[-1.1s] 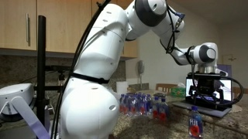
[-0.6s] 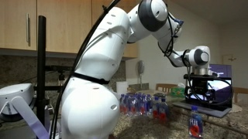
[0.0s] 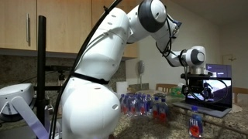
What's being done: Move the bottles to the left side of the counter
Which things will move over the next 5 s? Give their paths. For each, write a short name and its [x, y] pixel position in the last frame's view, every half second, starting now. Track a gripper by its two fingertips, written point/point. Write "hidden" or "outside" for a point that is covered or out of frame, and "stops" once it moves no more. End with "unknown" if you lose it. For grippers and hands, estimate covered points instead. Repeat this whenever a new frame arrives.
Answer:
Fiji water bottle with blue cap: [195, 123] [195, 123] [195, 123] [195, 123] [193, 122] [188, 119] [182, 117] [174, 113] [171, 112] stops
gripper: [204, 105]/[187, 102] [203, 107]/[187, 104] [202, 109]/[186, 106] [201, 111]/[187, 107] [198, 112]/[191, 110] [197, 112]/[191, 110] [186, 107]/[181, 106] [174, 102]/[170, 101] [171, 102]/[168, 101] [170, 102]/[167, 101] [171, 104]/[168, 103]

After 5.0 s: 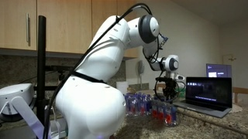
gripper: [171, 104]/[168, 103] [171, 104]/[168, 103] [170, 104]/[167, 103] [170, 104]/[167, 103] [170, 104]/[167, 103] [170, 104]/[167, 103] [169, 104]/[166, 103] [171, 102]/[165, 100] [174, 95]/[166, 93] [184, 90]/[172, 89] [203, 102]/[184, 99]

